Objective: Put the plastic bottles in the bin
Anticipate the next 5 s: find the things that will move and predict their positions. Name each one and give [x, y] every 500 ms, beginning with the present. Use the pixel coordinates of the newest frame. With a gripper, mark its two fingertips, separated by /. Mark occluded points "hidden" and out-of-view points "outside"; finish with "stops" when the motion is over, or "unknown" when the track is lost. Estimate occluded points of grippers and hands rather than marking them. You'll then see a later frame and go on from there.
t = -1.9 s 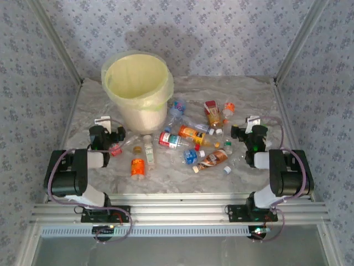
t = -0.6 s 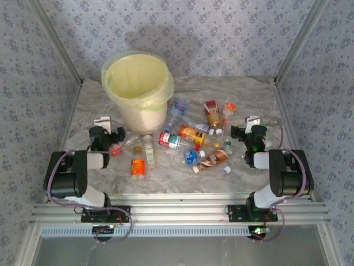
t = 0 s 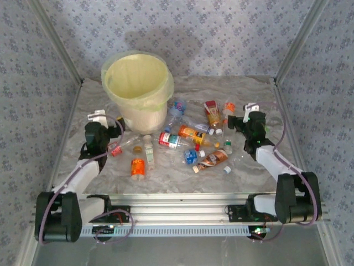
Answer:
clear bottle with green label: [227, 138] [227, 138] [227, 138] [227, 138] [228, 137] [229, 132] [219, 125] [203, 125] [195, 127] [192, 127] [188, 125]
robot's left gripper: [98, 120]/[118, 117] [124, 130]/[143, 130] [144, 134]/[160, 137] [147, 135]/[163, 139] [147, 135]/[163, 139] [150, 133]/[164, 136] [162, 125]/[174, 123] [176, 116]/[188, 112] [182, 119]/[193, 116] [182, 118]/[191, 116] [183, 117]/[190, 114]
robot's right gripper: [235, 113]/[255, 114] [232, 123]/[249, 127] [227, 130]/[243, 134] [221, 131]/[237, 132] [224, 132]/[237, 133] [226, 129]/[237, 130] [217, 114]/[228, 114] [196, 122]/[205, 119] [187, 126]/[196, 121] [185, 126]/[194, 122] [182, 127]/[195, 120]

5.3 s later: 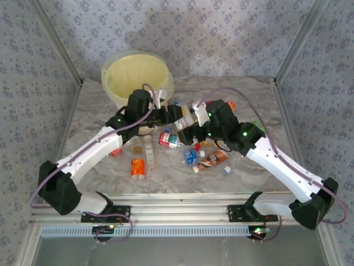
clear bottle with green label: [185, 123] [166, 99] [145, 70] [136, 57] hidden hidden hidden hidden hidden hidden hidden
robot's left gripper: [177, 113]/[184, 110] [157, 89]/[165, 87] [130, 59]/[140, 57] [128, 54]/[138, 52] [137, 77]/[146, 77] [141, 90]/[151, 90] [142, 94]/[154, 94] [140, 93]/[155, 93] [131, 79]/[149, 78] [126, 91]/[146, 93] [160, 126]/[173, 136]
robot's right gripper: [178, 128]/[195, 118] [186, 126]/[203, 113] [190, 123]/[210, 112] [193, 122]/[213, 113] [194, 126]/[214, 118] [195, 127]/[214, 119] [196, 130]/[216, 122] [202, 132]/[222, 127] [212, 139]/[229, 140] [214, 143]/[227, 149] [214, 145]/[226, 153]

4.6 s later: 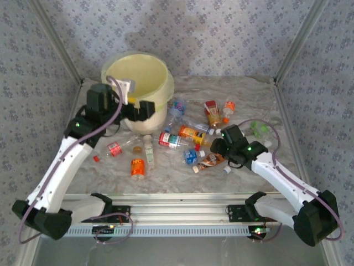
brown coffee bottle: [212, 160] [212, 160] [212, 160] [212, 160] [212, 160] [213, 160] [214, 157] [209, 148] [206, 143] stops
robot's left gripper: [134, 99]/[153, 102] [163, 128]/[175, 139] [174, 135]/[185, 149] [180, 142]/[190, 155] [181, 143]/[192, 156] [180, 143]/[192, 154] [183, 147]/[196, 157] [192, 147]/[204, 153] [199, 150]/[208, 154] [202, 150]/[210, 153] [203, 151]/[209, 154]
robot's right gripper: [214, 144]/[227, 150] [214, 146]/[225, 155] [214, 146]/[225, 156] [214, 148]/[224, 157] [213, 147]/[223, 156] [214, 147]/[223, 153] [215, 143]/[225, 147] [208, 130]/[218, 133] [204, 129]/[215, 131] stops

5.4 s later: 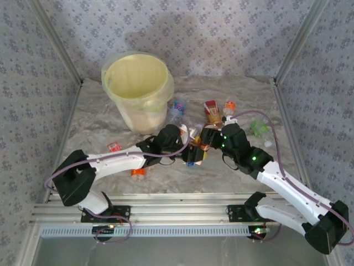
brown coffee bottle: [206, 142] [189, 130] [171, 95] [149, 68] [140, 65] [145, 78] [150, 91] hidden hidden hidden hidden
robot's left gripper: [203, 151]/[207, 153] [187, 139]/[191, 141] [168, 105]/[174, 107] [143, 79]/[150, 80] [136, 77]/[143, 78] [138, 88]/[146, 89] [138, 93]/[147, 95] [135, 89]/[149, 92] [126, 91]/[146, 95] [150, 136]/[164, 146] [151, 149]/[165, 160]
robot's right gripper: [204, 127]/[216, 130] [203, 130]/[218, 130] [203, 136]/[220, 134] [202, 138]/[221, 134] [204, 139]/[223, 136] [204, 140]/[224, 137] [204, 140]/[224, 137] [204, 141]/[222, 140] [201, 143]/[218, 148] [196, 146]/[211, 155] [188, 147]/[200, 158]

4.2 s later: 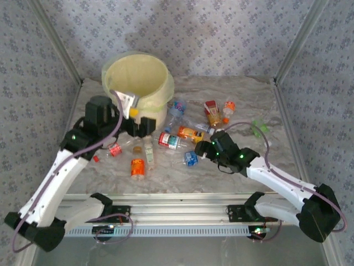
water bottle with blue label: [188, 159] [188, 159] [188, 159] [188, 159] [190, 159] [194, 161] [193, 161] [194, 160] [194, 159] [196, 158] [191, 154]
robot's left gripper: [137, 110]/[155, 118] [149, 145]/[163, 155] [153, 152]/[167, 163] [155, 153]/[168, 165] [157, 156]/[170, 167] [158, 156]/[171, 168] [159, 157]/[172, 169] [159, 157]/[172, 170] [159, 158]/[172, 170] [162, 157]/[174, 169] [170, 157]/[182, 166]
robot's right gripper: [198, 145]/[214, 152] [192, 147]/[206, 157] [188, 148]/[199, 159] [183, 148]/[194, 159] [185, 149]/[197, 157] [193, 150]/[209, 159] [190, 148]/[205, 158] [190, 149]/[201, 159] [191, 149]/[200, 157] [191, 147]/[202, 152] [184, 138]/[195, 141]

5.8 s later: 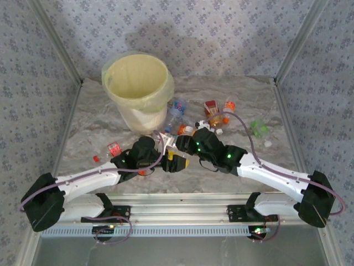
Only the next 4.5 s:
water bottle with blue label: [183, 147] [182, 140] [181, 131] [166, 85] [145, 62] [143, 73] hidden hidden hidden hidden
robot's left gripper: [181, 155]/[190, 159] [181, 154]/[188, 158] [177, 137]/[185, 140] [157, 84]/[169, 86] [136, 71]/[148, 73] [134, 83]/[147, 86] [134, 84]/[151, 86] [129, 75]/[150, 77] [150, 112]/[167, 120] [170, 140]/[183, 149]
robot's right gripper: [178, 137]/[188, 139] [177, 135]/[192, 138] [200, 124]/[215, 126] [205, 123]/[223, 120] [208, 128]/[228, 125] [214, 124]/[234, 123] [217, 122]/[235, 122] [217, 122]/[233, 123] [216, 118]/[229, 119] [216, 110]/[230, 110]

